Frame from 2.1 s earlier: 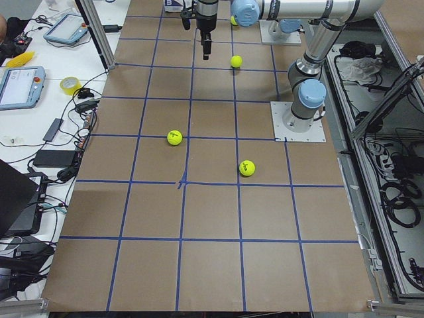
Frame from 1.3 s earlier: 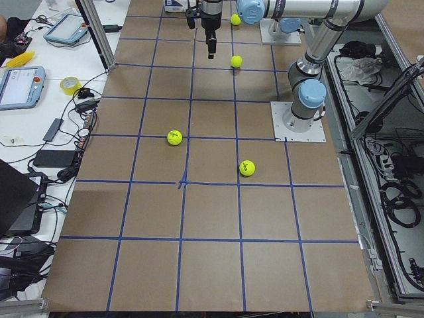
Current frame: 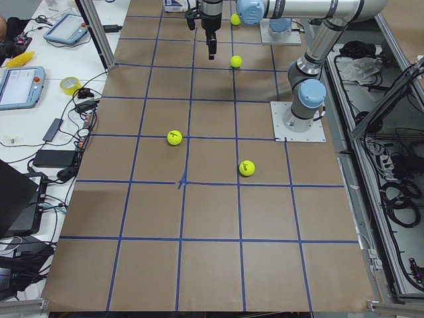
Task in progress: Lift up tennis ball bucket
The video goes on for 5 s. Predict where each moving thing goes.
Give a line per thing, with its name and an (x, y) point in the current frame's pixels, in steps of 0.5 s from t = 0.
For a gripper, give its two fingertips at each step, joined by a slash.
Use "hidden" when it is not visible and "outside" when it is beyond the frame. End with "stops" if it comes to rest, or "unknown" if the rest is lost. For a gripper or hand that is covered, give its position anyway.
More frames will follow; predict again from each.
clear tennis ball can with white and blue label: (179, 5) (179, 5) (179, 5) (179, 5) (178, 5) (178, 6) (179, 7) (179, 8) (180, 26) (180, 51) (180, 60)
right gripper: (211, 60)/(213, 54) (212, 60)/(213, 54) (212, 60)/(213, 54) (212, 60)/(213, 54) (212, 60)/(213, 54) (212, 61)/(213, 55) (211, 62)/(213, 55) (211, 63)/(213, 56) (209, 71)/(211, 64) (208, 79)/(210, 72) (207, 84)/(209, 78)
left gripper: outside outside outside outside outside outside outside (167, 17)/(163, 10) (170, 34)/(170, 30) (171, 58)/(185, 58) (168, 57)/(185, 58)

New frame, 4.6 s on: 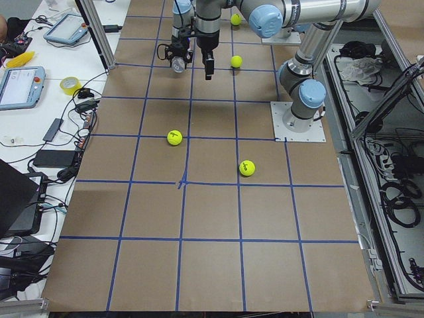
clear tennis ball can with white and blue label: (180, 56) (179, 60) (179, 65) (181, 68) (188, 68) (191, 68) (189, 68) (188, 68) (187, 68) (184, 66) (175, 61)
right gripper: (208, 80)/(210, 74) (206, 85)/(208, 79) (205, 90)/(207, 84) (199, 90)/(201, 85) (189, 87)/(190, 82) (181, 84)/(182, 79) (180, 82)/(181, 78) (182, 82)/(183, 78) (184, 82)/(184, 78) (182, 77)/(182, 74) (172, 64)/(172, 62)
left gripper: (171, 62)/(187, 63) (167, 56)/(185, 56) (163, 50)/(182, 50) (161, 46)/(181, 46) outside outside outside outside outside outside outside

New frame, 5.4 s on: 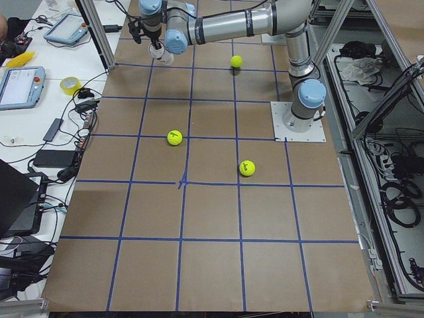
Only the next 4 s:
clear tennis ball can with white and blue label: (162, 55) (160, 61) (159, 67) (159, 70) (160, 71) stops
right gripper: (157, 49)/(158, 47) (156, 51)/(157, 49) (155, 53)/(157, 51) (156, 52)/(158, 49) (158, 48)/(160, 44) (160, 44)/(162, 39) (164, 45)/(166, 40) (172, 54)/(173, 48) (180, 62)/(180, 56)

